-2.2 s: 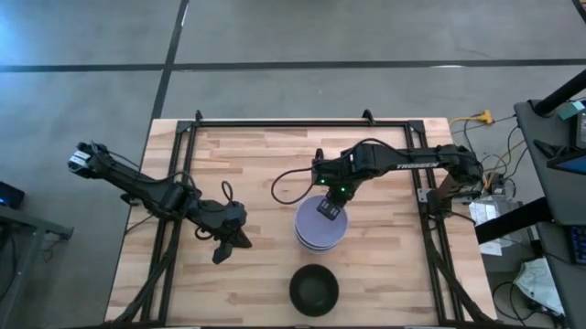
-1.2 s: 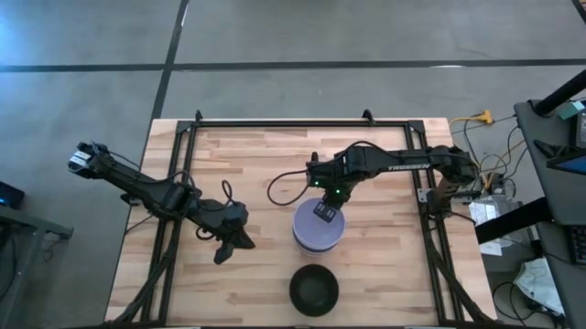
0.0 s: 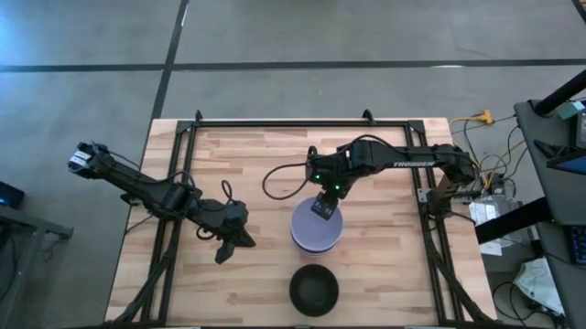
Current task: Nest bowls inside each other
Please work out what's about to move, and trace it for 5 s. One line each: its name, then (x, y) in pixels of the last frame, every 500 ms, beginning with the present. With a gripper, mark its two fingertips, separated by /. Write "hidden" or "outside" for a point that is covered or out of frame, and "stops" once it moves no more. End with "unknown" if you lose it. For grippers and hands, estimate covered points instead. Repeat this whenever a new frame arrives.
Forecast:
robot's right gripper: (322, 206)/(326, 201) (325, 205)/(325, 204) (324, 208)/(325, 207) (326, 209)/(326, 209) (326, 211)/(327, 208) (329, 210)/(331, 205) (329, 200)/(331, 196) (354, 240)/(354, 234) (346, 310)/(343, 302) (340, 322)/(334, 309) (334, 311)/(330, 302)

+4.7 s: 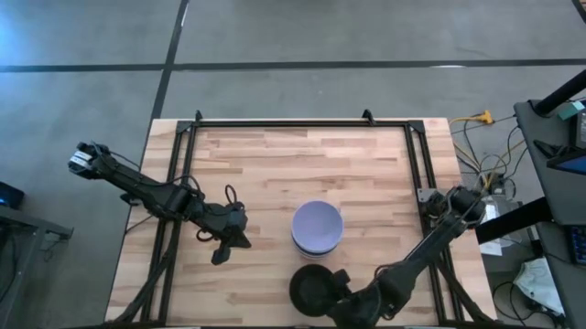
black bowl: (314, 291) (312, 287) (324, 281) (346, 266) (365, 227) (368, 211) (381, 214) (391, 208) (380, 209) (382, 210) (387, 211)
robot's left gripper: (251, 247)/(251, 247) (251, 248)/(251, 248) (251, 248)/(251, 248) (251, 247)/(251, 247) (252, 246)/(252, 246) (261, 244)/(261, 244) (265, 238)/(265, 238) (266, 237)/(266, 237) (266, 235)/(266, 235) stops
robot's right gripper: (337, 318)/(331, 306) (332, 306)/(330, 302) (335, 304)/(334, 304) (355, 291)/(355, 291) (372, 236)/(372, 236) (361, 197)/(361, 197) (362, 189)/(362, 189) (391, 206)/(392, 205) (383, 219)/(388, 208) (380, 234)/(383, 223) (381, 238)/(383, 231)

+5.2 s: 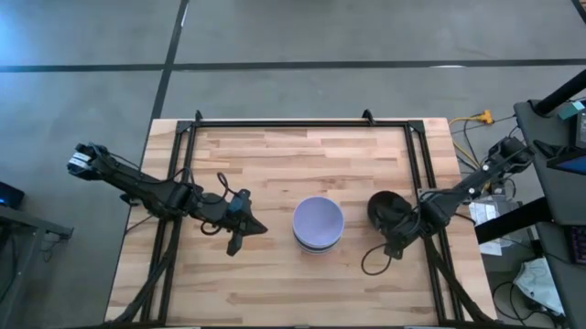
black bowl: (389, 212) (368, 207) (348, 202) (327, 196) (320, 215) stops
robot's right gripper: (381, 234)/(382, 234) (372, 227)/(372, 227) (358, 185)/(358, 185) (342, 221)/(341, 221) (337, 239)/(337, 238) (332, 241)/(332, 241) (333, 243)/(332, 243) (329, 243)/(326, 237) (329, 241)/(326, 236) (329, 239)/(329, 239) (334, 239)/(334, 239)

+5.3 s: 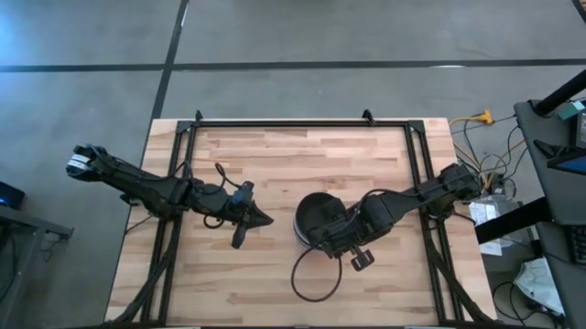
robot's left gripper: (274, 221)/(274, 221) (276, 219)/(276, 219) (304, 218)/(304, 218) (307, 219)/(307, 219) (306, 218)/(306, 218) (305, 210)/(305, 210) (288, 164)/(288, 164) (214, 116)/(214, 116) (208, 137)/(208, 137) (218, 156)/(218, 156) (206, 156)/(206, 156)
robot's right gripper: (336, 239)/(335, 238) (340, 240)/(337, 233) (340, 216)/(340, 210) (334, 218)/(335, 214) (328, 223)/(329, 219) (334, 213)/(334, 209) (347, 161)/(347, 161) (431, 83)/(431, 83) (438, 118)/(438, 118) (401, 149)/(401, 149) (418, 145)/(418, 145)

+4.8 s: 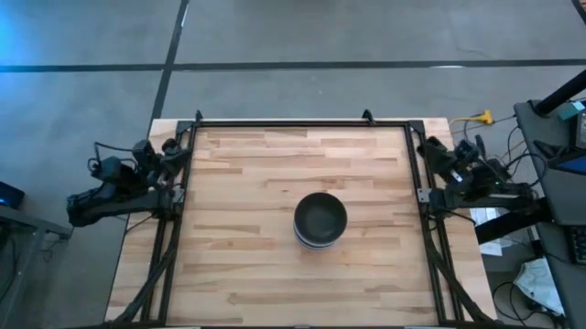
robot's left gripper: (201, 152)/(201, 152) (212, 161)/(212, 161) (227, 176)/(227, 176) (230, 209)/(230, 209) stops
robot's right gripper: (423, 143)/(423, 143) (409, 150)/(409, 150) (396, 167)/(396, 166) (374, 185)/(374, 185) (368, 192)/(368, 192) stops

